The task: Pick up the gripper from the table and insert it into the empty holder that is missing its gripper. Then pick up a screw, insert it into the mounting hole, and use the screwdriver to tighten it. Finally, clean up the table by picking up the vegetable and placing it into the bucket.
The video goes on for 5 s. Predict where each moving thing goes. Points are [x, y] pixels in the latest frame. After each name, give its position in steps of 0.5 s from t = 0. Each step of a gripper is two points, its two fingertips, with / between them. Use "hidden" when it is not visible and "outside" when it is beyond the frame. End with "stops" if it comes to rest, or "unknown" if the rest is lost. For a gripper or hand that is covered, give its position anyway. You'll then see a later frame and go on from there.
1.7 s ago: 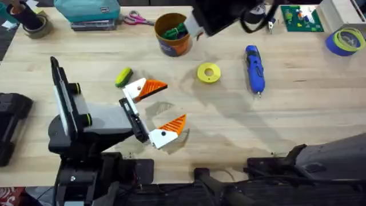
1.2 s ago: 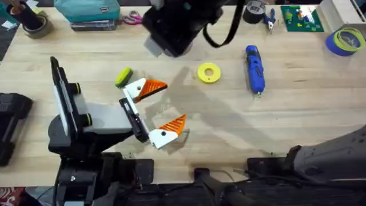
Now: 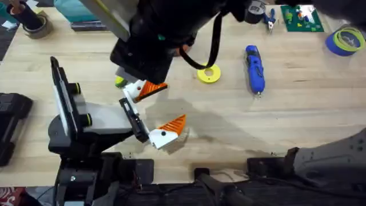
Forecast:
right gripper: [141, 74]/[139, 76] [141, 78]/[138, 81] [140, 82]/[138, 84] [140, 83]/[138, 86] stops

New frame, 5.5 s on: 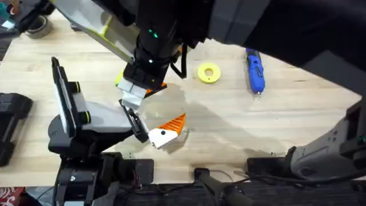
small black screw: hidden [139, 88] [139, 88] [139, 88] [139, 88] [141, 92] [146, 101] stops
left gripper: [167, 85]/[185, 113] [168, 86]/[186, 114] [168, 86]/[186, 114] [168, 86]/[186, 114] [168, 86]/[186, 114] [169, 89]/[183, 111] [174, 96]/[177, 101] stops
right gripper: [144, 76]/[135, 96] [165, 45]/[145, 72] [202, 42]/[190, 77] [217, 51]/[216, 89] [218, 52]/[218, 90] [225, 46]/[224, 78] [243, 31]/[239, 50] [269, 25]/[263, 38] [273, 37]/[256, 46] [271, 51]/[243, 56] [268, 58]/[241, 61]

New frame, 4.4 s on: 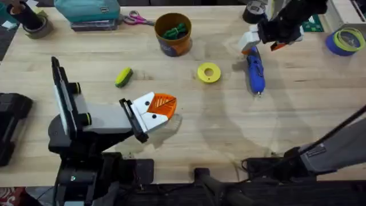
blue electric screwdriver: [255, 70] [255, 70] [255, 70] [255, 69] [255, 69] [252, 48] [246, 15] [222, 1] [186, 3] [149, 7] [135, 14]
right gripper: [272, 50]/[244, 55] [268, 56]/[242, 60] [265, 63]/[239, 66] [262, 64]/[241, 66] [260, 63]/[246, 65] outside outside outside outside outside outside

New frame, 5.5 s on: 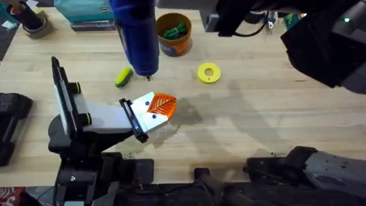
blue electric screwdriver: [134, 16] [124, 25] [116, 33] [119, 40] [122, 47] [124, 51] stops
right gripper: outside outside [95, 3]/[86, 10] [104, 16]/[96, 29] [111, 27]/[105, 45] [115, 36]/[110, 53] stops

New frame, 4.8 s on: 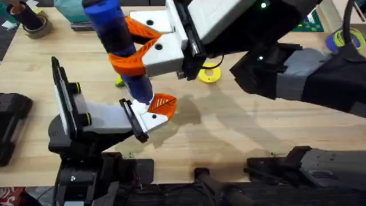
blue electric screwdriver: [122, 51] [122, 51] [122, 52] [122, 52] [115, 41] [136, 22] [203, 18] [249, 41] [259, 65] [260, 69] [260, 69]
small black screw: [147, 103] [147, 103] hidden hidden [147, 103] [147, 103] [147, 103] [147, 103] [147, 103] [140, 91] [123, 80]
left gripper: [175, 98]/[176, 100] [175, 98]/[176, 100] [175, 98]/[176, 100] [175, 98]/[176, 100] [175, 98]/[176, 100] [175, 98]/[176, 100] [175, 98]/[176, 100] [175, 98]/[176, 100] [175, 98]/[176, 100] [169, 88]/[184, 111] [151, 73]/[176, 93]
right gripper: [114, 37]/[109, 54] [114, 37]/[109, 54] [113, 38]/[109, 55] [113, 39]/[109, 56] [98, 17]/[92, 33] outside [229, 13]/[220, 23] [242, 34]/[235, 44] [251, 60]/[244, 75] [252, 36]/[238, 63] [258, 8]/[241, 27]

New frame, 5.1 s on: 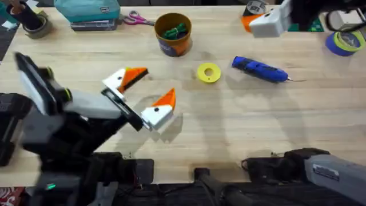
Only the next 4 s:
yellow and green toy corn: [124, 77] [124, 77] hidden [124, 77] [124, 77] [124, 77] [119, 65] hidden [163, 7]
left gripper: [148, 70]/[174, 88] [120, 55]/[154, 63] [106, 62]/[137, 68] [113, 67]/[132, 80] [114, 73]/[134, 86] [120, 76]/[128, 82] [116, 64]/[124, 69] [118, 0]/[126, 2] [158, 11]/[166, 17]
right gripper: [260, 3]/[242, 19] [312, 11]/[274, 37] [312, 39]/[277, 56] [312, 53]/[276, 73] stops

